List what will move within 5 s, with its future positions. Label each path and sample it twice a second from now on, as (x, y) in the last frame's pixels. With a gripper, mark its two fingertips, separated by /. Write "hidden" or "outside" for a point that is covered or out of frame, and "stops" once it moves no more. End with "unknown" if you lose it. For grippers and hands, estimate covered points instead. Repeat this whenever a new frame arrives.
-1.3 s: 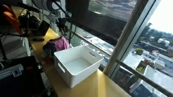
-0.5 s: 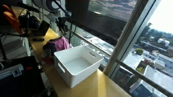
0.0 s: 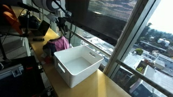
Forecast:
pink garment: (60, 44) (60, 44) (60, 44) (60, 44) (60, 44) (59, 44) (59, 44) (59, 44) (59, 45) (58, 46) (59, 39)
gripper: (66, 35)/(61, 31) (61, 36)/(55, 33) (55, 36)/(49, 35) (52, 41)/(47, 39) (48, 45)/(44, 44) (49, 41)/(48, 41) (52, 34)/(52, 34) (58, 38)/(54, 38) (62, 46)/(57, 45) (58, 47)/(56, 46) (59, 40)/(57, 39)

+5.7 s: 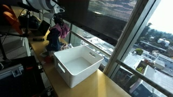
pink garment: (62, 30) (75, 24) (88, 18) (97, 15) (102, 17) (87, 25) (74, 34) (75, 46) (73, 54) (73, 63) (73, 66)
dark blue garment: (54, 40) (66, 36) (78, 33) (84, 32) (88, 37) (79, 44) (66, 48) (65, 55) (65, 59) (67, 61) (69, 61)
gripper: (62, 29)/(61, 29) (74, 22)/(72, 22) (88, 16)/(87, 16) (95, 14)/(93, 14) (101, 14)/(99, 14) (86, 23)/(84, 22) (73, 32)/(72, 31) (75, 44)/(73, 43) (75, 56)/(74, 55) (72, 56)/(70, 54) (70, 45)/(66, 42)

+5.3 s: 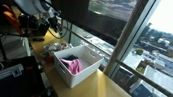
cream and peach clothing: (57, 49) (57, 49) (57, 49) (57, 49) (57, 49) (57, 49) (56, 49) (58, 46) (60, 44) (62, 41) (66, 38)
gripper: (62, 35)/(57, 33) (58, 33)/(53, 31) (59, 37)/(54, 36) (62, 44)/(58, 43) (60, 51)/(56, 50) (59, 53)/(56, 51) (58, 49)/(58, 49) (61, 44)/(61, 44) (64, 36)/(64, 36) (65, 33)/(65, 33) (71, 30)/(71, 30)

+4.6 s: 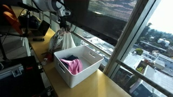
cream and peach clothing: (62, 41) (67, 38) (76, 38) (77, 40) (78, 41) (79, 43) (80, 45) (79, 52) (78, 58) stops
gripper: (66, 32)/(66, 32) (73, 29)/(73, 29) (79, 28)/(79, 28) (82, 30)/(82, 30) (91, 26)/(91, 26) (93, 25)/(93, 25) (85, 30)/(85, 30) (83, 33)/(81, 33) (83, 33)/(78, 31) (73, 30)/(68, 27) (62, 35)/(57, 34)

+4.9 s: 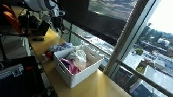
purple patterned and white clothing: (61, 48) (61, 48) (61, 48) (60, 48) (59, 48) (60, 48) (64, 44) (72, 38) (80, 32) (87, 32) (78, 43)
gripper: (63, 34)/(58, 32) (59, 42)/(54, 40) (66, 46)/(61, 44) (64, 52)/(59, 50) (61, 54)/(57, 52) (59, 53)/(58, 52) (63, 45)/(63, 45) (71, 36)/(71, 36) (82, 25)/(82, 25) (92, 18)/(92, 18) (79, 34)/(79, 34)

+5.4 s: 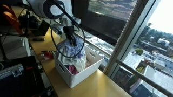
purple patterned and white clothing: (72, 53) (74, 55) (77, 56) (78, 60) (79, 61) stops
red plush toy: (48, 55) (48, 55) (48, 55) (48, 55) (48, 55) (48, 55) (48, 55) (48, 55) (49, 55) (53, 50) (57, 44)
gripper: (72, 46)/(72, 46) (76, 51)/(76, 51) (83, 47)/(82, 47) (82, 43)/(79, 40) (65, 37)/(60, 34) (53, 42)/(49, 39) (51, 50)/(47, 47) (51, 57)/(47, 53) (51, 57)/(48, 55) (53, 54)/(52, 54) (66, 42)/(66, 42)

